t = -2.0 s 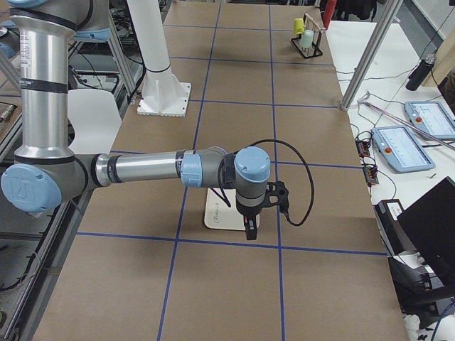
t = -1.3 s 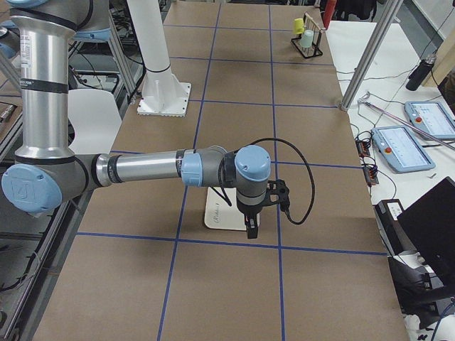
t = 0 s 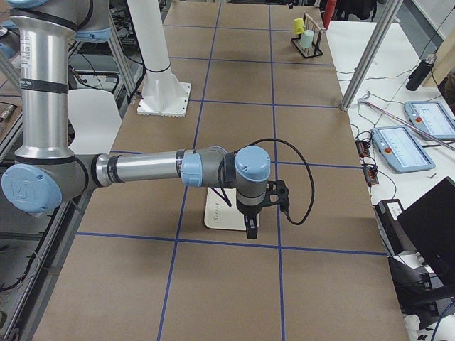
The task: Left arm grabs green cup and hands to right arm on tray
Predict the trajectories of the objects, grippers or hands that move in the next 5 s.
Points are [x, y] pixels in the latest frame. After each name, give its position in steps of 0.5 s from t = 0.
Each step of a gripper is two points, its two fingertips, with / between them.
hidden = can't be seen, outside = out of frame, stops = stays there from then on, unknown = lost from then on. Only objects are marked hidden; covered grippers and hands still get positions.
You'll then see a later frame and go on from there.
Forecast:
pale green cup: [306, 39] [306, 39] [306, 39] [306, 39] [306, 39] [307, 39] [307, 39] [312, 33] [316, 26] [319, 20] [322, 15]
robot's left gripper: [286, 4]/[291, 11] [299, 18]/[306, 24] [303, 29]/[310, 37] [303, 32]/[309, 40] [303, 32]/[310, 40] [304, 33]/[311, 41] [305, 33]/[311, 41] [309, 29]/[314, 35] [316, 14]/[322, 18] outside/[329, 0] [316, 12]/[324, 11]
robot's right gripper: [247, 209]/[250, 234] [247, 209]/[250, 234] [247, 209]/[250, 234] [247, 209]/[250, 234] [247, 209]/[250, 234] [247, 209]/[250, 234] [247, 208]/[250, 234] [247, 208]/[250, 234] [247, 207]/[251, 233] [251, 199]/[255, 223] [272, 180]/[278, 203]

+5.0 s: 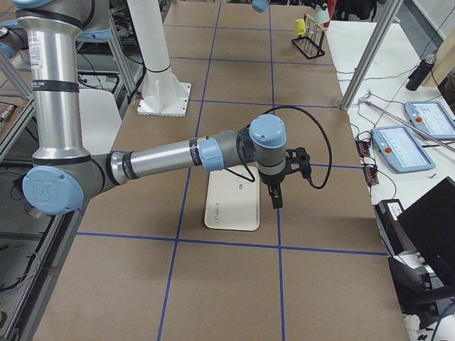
pale green cup: [322, 15] [305, 10] [291, 5] [288, 2] [281, 3] [270, 7] [260, 12] [257, 13] [256, 14] [254, 16] [252, 17]
robot's left gripper: [316, 12]/[324, 11] [297, 13]/[304, 10] [286, 5]/outside [281, 3]/outside [272, 7]/outside [252, 12]/[262, 4] [252, 12]/[263, 5] [254, 14]/[265, 7] [253, 15]/[264, 8] [253, 16]/[264, 8] [250, 18]/[262, 11]
robot's right gripper: [272, 180]/[278, 203] [287, 151]/[290, 174] [291, 116]/[291, 138] [286, 74]/[282, 95] [275, 42]/[270, 64] [265, 33]/[261, 53] [259, 31]/[255, 50] [257, 30]/[253, 48] [253, 31]/[250, 49] [252, 31]/[251, 50] [257, 31]/[256, 49]

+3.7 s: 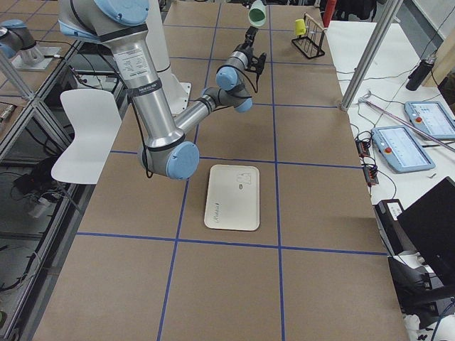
pale green cup: [257, 14] [255, 15] [253, 16] [251, 18] [250, 20] stops
robot's left gripper: [254, 14]/[265, 7] [253, 15]/[264, 8] [252, 16]/[263, 9] [248, 20]/[259, 13] [247, 21]/[258, 15] stops
robot's right gripper: [256, 30]/[252, 48] [250, 31]/[248, 49] [255, 32]/[254, 50] [257, 30]/[256, 49] [256, 30]/[255, 49] [255, 30]/[254, 48] [255, 30]/[254, 46] [254, 29]/[253, 44] [253, 27]/[253, 41] [253, 28]/[253, 39] [252, 28]/[252, 37]

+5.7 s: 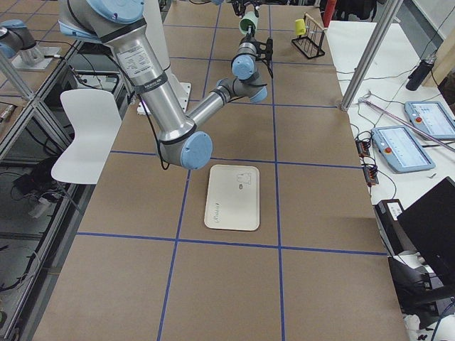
pale green cup: [249, 23] [250, 25] [256, 29] [269, 40] [283, 52] [285, 86] [288, 121] [278, 155] [255, 179] [246, 182] [237, 185]
robot's left gripper: [246, 25]/[257, 19] [246, 24]/[257, 18] [243, 24]/[259, 15] [243, 24]/[259, 15] [245, 25]/[259, 15] [253, 27]/[262, 19] [268, 17]/[273, 15] [273, 0]/[273, 6] outside/[265, 5] stops
robot's right gripper: [252, 31]/[252, 36] [252, 33]/[252, 36] [252, 35]/[252, 36] [257, 40]/[257, 41] [282, 61]/[282, 62] [296, 93]/[296, 93] [299, 125]/[299, 125] [283, 159]/[283, 160] [259, 184]/[259, 185] [247, 187]/[248, 187] [243, 189]/[243, 189]

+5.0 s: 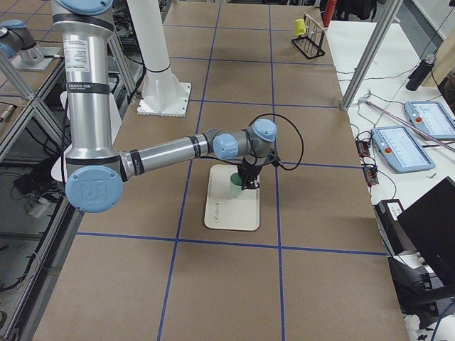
robot's left gripper: outside/[264, 6] outside/[264, 5] outside/[264, 3] outside outside outside outside outside stops
robot's right gripper: [243, 189]/[243, 189] [240, 184]/[244, 191] [241, 177]/[252, 194] [251, 179]/[261, 198] [256, 179]/[263, 201] [252, 191]/[255, 216] [242, 210]/[242, 235] [240, 218]/[239, 245] [238, 223]/[236, 250] [239, 226]/[239, 253] [243, 226]/[243, 253]

